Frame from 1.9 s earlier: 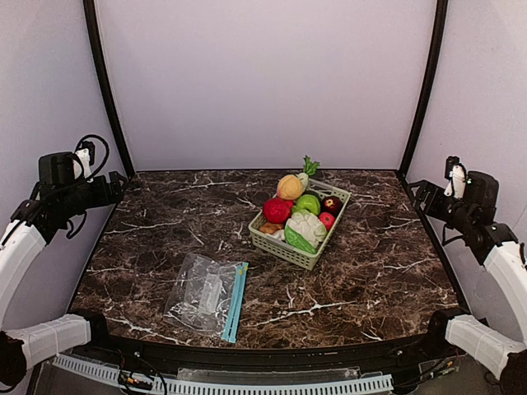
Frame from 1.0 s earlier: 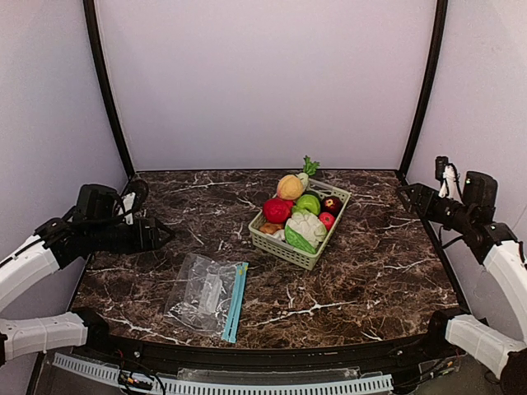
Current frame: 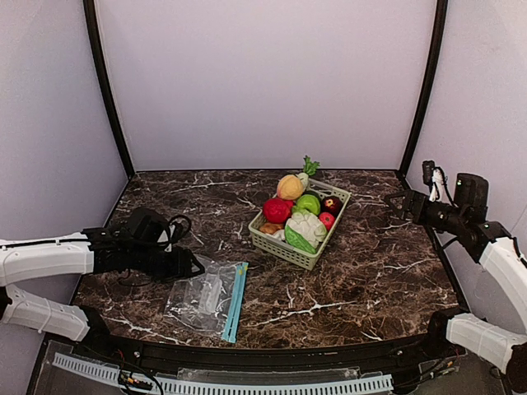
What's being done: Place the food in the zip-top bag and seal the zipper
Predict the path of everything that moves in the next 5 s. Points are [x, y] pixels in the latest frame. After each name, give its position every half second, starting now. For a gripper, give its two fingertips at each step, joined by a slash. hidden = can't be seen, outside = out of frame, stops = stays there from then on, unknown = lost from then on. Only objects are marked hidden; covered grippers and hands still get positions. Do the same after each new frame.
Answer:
clear zip-top bag with blue zipper: [209, 295] [210, 295] [223, 270] [241, 230] [246, 217] [246, 216] [250, 215] [253, 223] [251, 239] [249, 254] [249, 259]
left gripper: [205, 267]/[203, 272] [204, 272]/[203, 273] [213, 246]/[212, 248] [223, 207]/[223, 209] [226, 194]/[226, 196] [227, 192]/[227, 194] [229, 198]/[228, 201] [235, 204]/[233, 209] [242, 208]/[241, 214] [250, 211]/[250, 219] [253, 213]/[253, 219]
right gripper: [384, 197]/[390, 201] [383, 197]/[389, 201] [380, 186]/[385, 190] [333, 192]/[337, 196] [298, 186]/[300, 190] [279, 179]/[281, 182] [276, 177]/[277, 179] [272, 185]/[273, 187] [265, 198]/[266, 200] [259, 211]/[260, 214] [256, 218]/[257, 221]

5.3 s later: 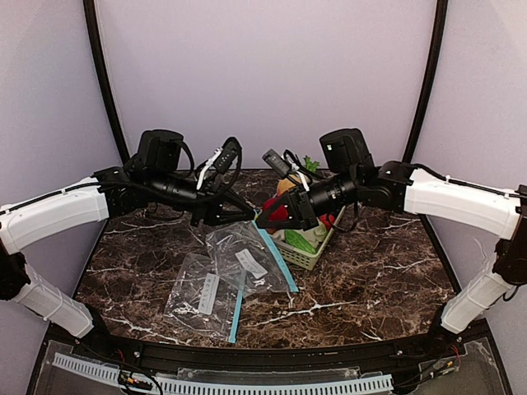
clear zip-top bag with blue zipper: [249, 259] [248, 258] [248, 257] [248, 256] [248, 254] [246, 250] [242, 242] [236, 240] [231, 236] [227, 232] [223, 230]
left gripper: [254, 213]/[254, 217] [255, 213]/[254, 216] [255, 213]/[254, 215] [253, 210]/[252, 213] [249, 206]/[248, 208] [243, 200]/[242, 202] [236, 193]/[235, 195] [230, 187]/[229, 189] [224, 181]/[223, 183] [219, 177]/[218, 180] [215, 175]/[214, 177]
right gripper: [256, 221]/[257, 224] [256, 223]/[257, 225] [256, 223]/[256, 225] [255, 221]/[256, 224] [254, 220]/[255, 222] [254, 219]/[255, 221] [254, 220]/[255, 222] [255, 223]/[256, 225] [258, 229]/[259, 231] [263, 238]/[263, 241] [266, 246]/[267, 249]

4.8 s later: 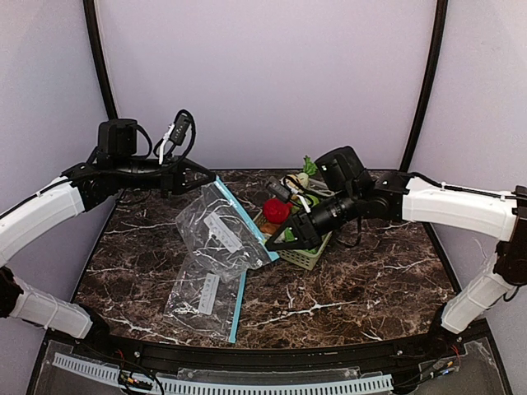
clear zip-top bag with blue zipper: [224, 230] [221, 229] [221, 219] [233, 251] [234, 254] [233, 255] [231, 257] [228, 260] [223, 262] [216, 264] [216, 263]
left gripper: [217, 176]/[216, 179] [213, 173]/[212, 175] [217, 179]/[216, 182] [233, 201]/[232, 204] [234, 205]/[233, 208] stops
right gripper: [265, 244]/[266, 247] [267, 249]/[268, 251] [283, 225]/[279, 234] [272, 224]/[268, 233] [268, 224]/[264, 234] [264, 229]/[260, 239] [260, 234]/[257, 243] [257, 236]/[255, 246] [250, 239]/[251, 249] [243, 237]/[244, 248] [241, 238]/[242, 246]

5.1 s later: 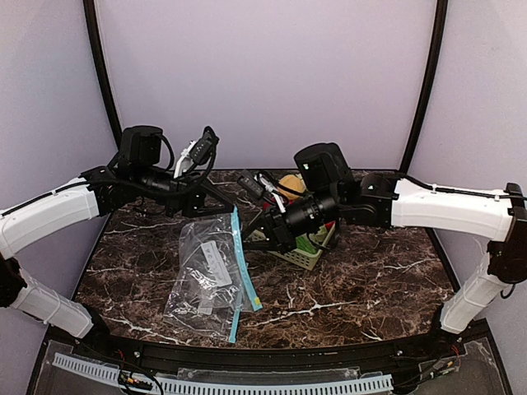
clear zip-top bag with blue zipper: [216, 263] [229, 250] [259, 232] [263, 227] [262, 229] [255, 223] [246, 215] [239, 208] [237, 211] [232, 200] [232, 196]
left gripper: [236, 207]/[235, 209] [236, 196]/[233, 208] [227, 183]/[237, 197] [254, 219]/[257, 224] [250, 219]/[250, 222] [243, 214]/[242, 216] [236, 207]/[235, 210] [230, 202]/[229, 204] [231, 203]/[230, 205] [228, 200]/[227, 203] [228, 196]/[227, 198]
right gripper: [240, 238]/[242, 246] [244, 235]/[244, 237] [262, 218]/[263, 221] [266, 213]/[267, 216] [262, 214]/[263, 216] [255, 206]/[256, 209] [247, 197]/[248, 199] [240, 188]/[241, 190] stops

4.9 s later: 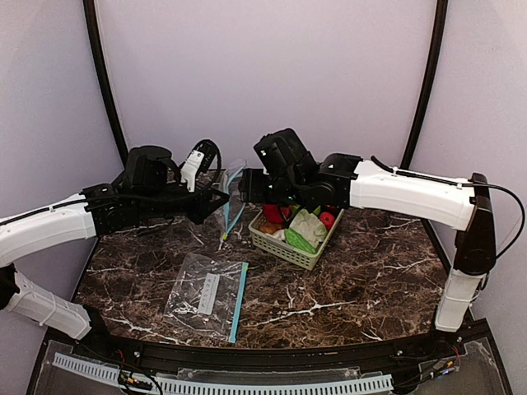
clear zip-top bag with blue zipper: [233, 197] [227, 188] [234, 183] [231, 190] [212, 192] [224, 217] [229, 221] [232, 226] [232, 226] [236, 215] [247, 217]
large red round fruit: [277, 211] [277, 211] [277, 211] [277, 211] [277, 211] [277, 211] [277, 211] [277, 211] [277, 210] [279, 183] [274, 185]
left gripper: [229, 197]/[228, 199] [222, 189]/[221, 191] [215, 184]/[214, 186] [216, 188]/[215, 191] [201, 192]/[200, 193] [214, 213]/[213, 214] [220, 219]/[219, 221] [225, 224]/[224, 225] [225, 224]/[224, 226] [226, 214]/[225, 216] [236, 215]/[236, 216]
right gripper: [239, 185]/[240, 188] [245, 183]/[246, 186] [249, 180]/[250, 183] [236, 182]/[237, 189] [273, 181]/[272, 189] [269, 202]/[275, 213] [268, 203]/[277, 215] [263, 209]/[276, 218] [265, 206]/[278, 218] [274, 179]/[275, 188] [273, 180]/[269, 189]

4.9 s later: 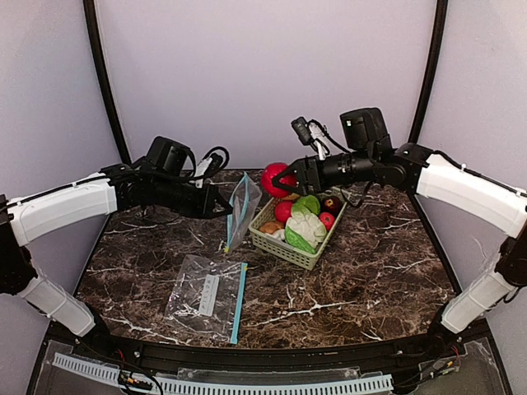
clear zip-top bag with blue zipper: [243, 211] [262, 243] [271, 248] [263, 259] [255, 259] [251, 253] [251, 250] [253, 248] [252, 245] [249, 244] [246, 241]
large red round fruit: [278, 179] [260, 208] [261, 211] [268, 216] [269, 227] [269, 233] [269, 235] [267, 235] [265, 233] [263, 232] [260, 229]
left gripper: [232, 210]/[231, 211] [253, 234]/[252, 235] [262, 234]/[261, 235] [262, 237]/[261, 239] [257, 235]/[257, 236] [257, 232]/[256, 234] [257, 231]/[256, 233] [257, 231]/[256, 232] [256, 228]/[256, 230] [256, 227]/[255, 229] [254, 224]/[253, 225]
right gripper: [276, 174]/[272, 183] [262, 204]/[257, 213] [262, 207]/[258, 215] [266, 211]/[261, 219] [265, 221]/[259, 228] [264, 228]/[258, 235] [266, 225]/[260, 235] [274, 215]/[269, 223] [282, 224]/[280, 231] [281, 236]/[280, 241] [276, 240]/[276, 243]

